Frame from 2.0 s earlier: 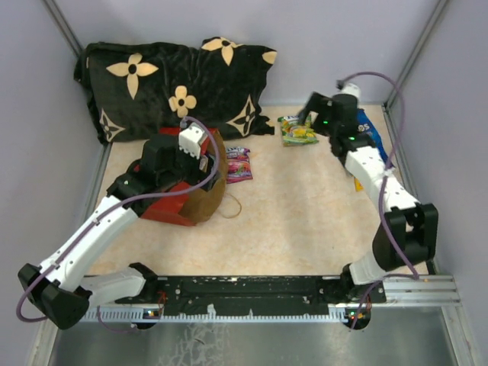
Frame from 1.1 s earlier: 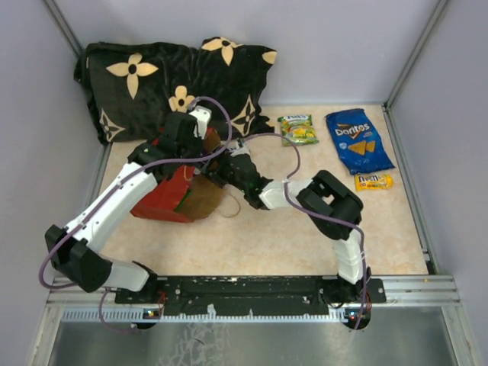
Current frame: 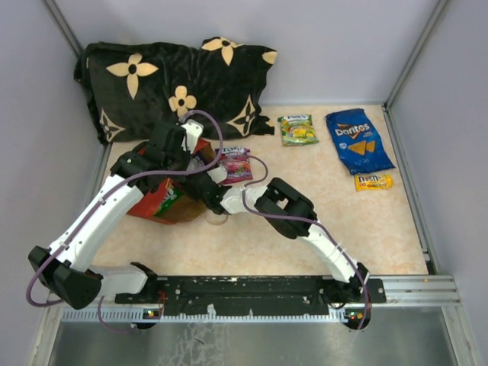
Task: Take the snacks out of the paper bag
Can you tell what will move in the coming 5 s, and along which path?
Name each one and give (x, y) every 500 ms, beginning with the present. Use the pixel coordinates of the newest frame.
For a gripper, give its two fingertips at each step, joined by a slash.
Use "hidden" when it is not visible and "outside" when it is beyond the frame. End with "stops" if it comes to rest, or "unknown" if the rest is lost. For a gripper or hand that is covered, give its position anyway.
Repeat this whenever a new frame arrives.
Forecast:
red paper bag: (172, 183) (171, 182) (170, 181) (168, 181) (166, 181) (165, 181) (163, 178) (160, 181) (161, 180) stops
purple Fox's candy packet: (196, 164) (211, 171) (226, 173) (239, 168) (250, 163) (255, 157) stops
green Fox's candy packet: (165, 195) (165, 197) (165, 197) (165, 197) (165, 197) (165, 197) (165, 195) (161, 198) (169, 193) (194, 188) (204, 191)
orange Fox's candy packet: hidden hidden hidden hidden hidden hidden hidden hidden (156, 192) (163, 194) (164, 200)
robot's left gripper: (180, 167)/(180, 167) (175, 166)/(175, 166) (174, 162)/(174, 162) (174, 165)/(174, 165) (170, 164)/(170, 164) stops
robot's right gripper: (180, 183)/(181, 184) (193, 191)/(193, 191) (251, 158)/(251, 157) (227, 164)/(243, 147) (243, 145)/(268, 141) (183, 187)/(192, 194) (170, 191)/(186, 192) (162, 201)/(175, 200) (176, 212)/(176, 212) (201, 178)/(201, 178) (236, 154)/(237, 154)

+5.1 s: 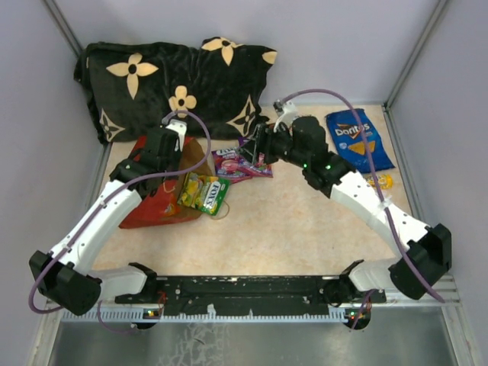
green Fox's candy packet: (204, 193) (204, 193) (204, 193) (216, 173) (278, 187) (291, 204) (291, 203) (293, 202) (293, 200) (306, 197) (297, 181)
robot's left gripper: (169, 166)/(169, 166) (171, 168)/(171, 168) (172, 170)/(172, 170) (172, 169)/(172, 169) (174, 169)/(174, 169) (176, 171)/(176, 171) (179, 173)/(179, 173) (179, 173)/(179, 173) stops
robot's right gripper: (236, 151)/(251, 148) (228, 188)/(242, 190) (218, 195)/(227, 198) (217, 187)/(218, 187) (271, 153)/(272, 152) (287, 190)/(312, 178) (308, 205)/(318, 219) (310, 211)/(313, 224) (308, 214)/(308, 214) (319, 174)/(319, 174) (309, 161)/(311, 173)

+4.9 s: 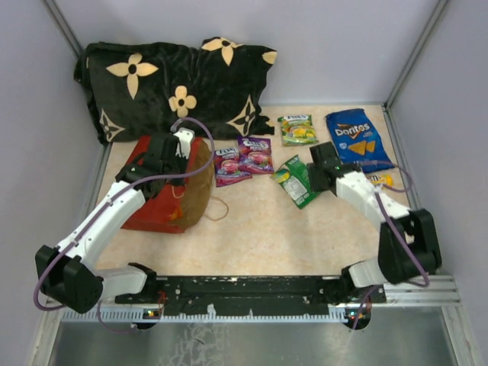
green Fox's candy packet: (297, 130) (297, 130) (297, 130) (297, 130) (297, 130) (297, 130) (297, 130) (297, 130) (297, 129) (297, 127) (297, 120)
green Fox's candy packet: (297, 181) (300, 181) (300, 181) (298, 181) (312, 185) (339, 194) (344, 194) (329, 190) (305, 183) (293, 165) (296, 157)
robot's left gripper: (182, 174)/(182, 174) (183, 175)/(183, 175) (184, 176)/(184, 176) (185, 176)/(185, 176) (185, 177)/(185, 177) (185, 177)/(185, 177) (188, 178)/(188, 178) stops
robot's right gripper: (310, 171)/(312, 182) (316, 157)/(324, 175) (318, 184)/(325, 194) (316, 188)/(316, 189) (322, 145)/(324, 154) (329, 153)/(345, 173) (348, 184)/(366, 201) (334, 184)/(346, 200) (297, 174)/(298, 192) (287, 154)/(287, 171) (286, 148)/(293, 167)

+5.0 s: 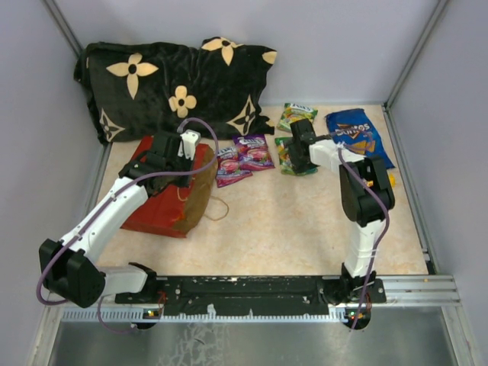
green Fox's candy packet: (296, 156) (296, 160) (296, 166) (300, 173) (299, 171) (302, 167) stops
robot's right gripper: (287, 150)/(294, 168) (300, 156)/(309, 174) (308, 160)/(309, 180) (305, 152)/(308, 175) (300, 165)/(306, 184) (306, 160)/(308, 179) (304, 129)/(307, 151) (276, 108)/(280, 123) (278, 114)/(284, 126) (283, 116)/(289, 129) (295, 91)/(316, 94)

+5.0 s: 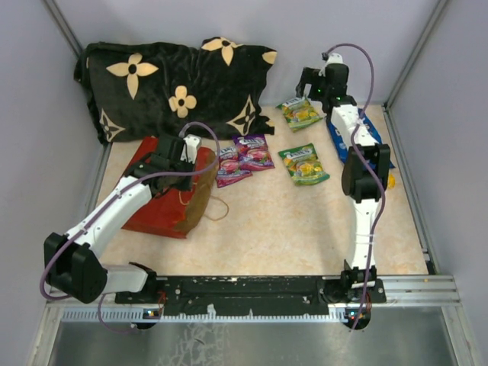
green Fox's candy packet: (300, 113) (298, 114) (295, 123) (297, 130) stops
orange Fox's candy packet: hidden hidden hidden hidden hidden (173, 208) (175, 206) (175, 207) (171, 210) (183, 206) (251, 191)
robot's left gripper: (191, 183)/(191, 183) (193, 183)/(193, 183) (197, 185)/(197, 185) (199, 185)/(199, 185) (197, 182)/(199, 183) (193, 171)/(193, 171) (186, 161)/(186, 161) (184, 163)/(184, 163) (183, 166)/(183, 166) (180, 166)/(180, 166) (180, 169)/(180, 169)
robot's right gripper: (296, 90)/(318, 92) (291, 116)/(311, 112) (287, 130)/(307, 129) (292, 135)/(316, 135) (291, 159)/(315, 158) (276, 169)/(300, 168) (198, 185)/(212, 184) (174, 202)/(188, 200) (177, 211)/(178, 211) (187, 204)/(188, 204) (251, 184)/(251, 184)

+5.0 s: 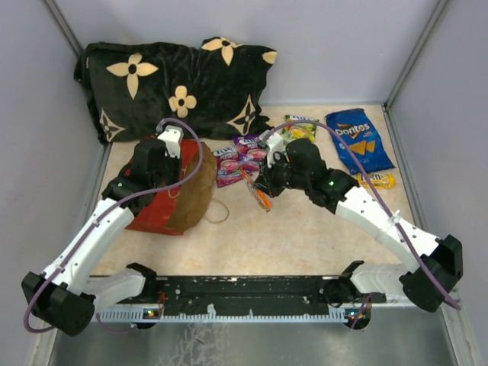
red paper bag: (168, 188) (169, 187) (165, 188) (158, 190) (152, 190) (148, 190) stops
orange Fox's candy packet: (257, 190) (259, 220) (256, 202) (254, 197) stops
purple Fox's candy packet: hidden hidden hidden hidden hidden hidden (184, 194) (218, 190) (220, 169) (219, 183) (221, 190)
robot's left gripper: (180, 169)/(180, 169) (180, 171)/(180, 171) (176, 169)/(176, 169) (170, 177)/(170, 177) (171, 181)/(171, 181) (173, 184)/(173, 184) (171, 184)/(171, 184) (168, 182)/(168, 182) (167, 182)/(167, 182) (166, 183)/(166, 183) (166, 179)/(166, 179)
robot's right gripper: (252, 185)/(252, 185) (262, 201)/(262, 201) (229, 161)/(247, 154) (174, 193)/(186, 198) (171, 191)/(180, 198) (167, 189)/(169, 190) (186, 195)/(186, 195) (226, 167)/(226, 166) (226, 157)/(226, 157) (233, 178)/(248, 175) (176, 208)/(187, 214)

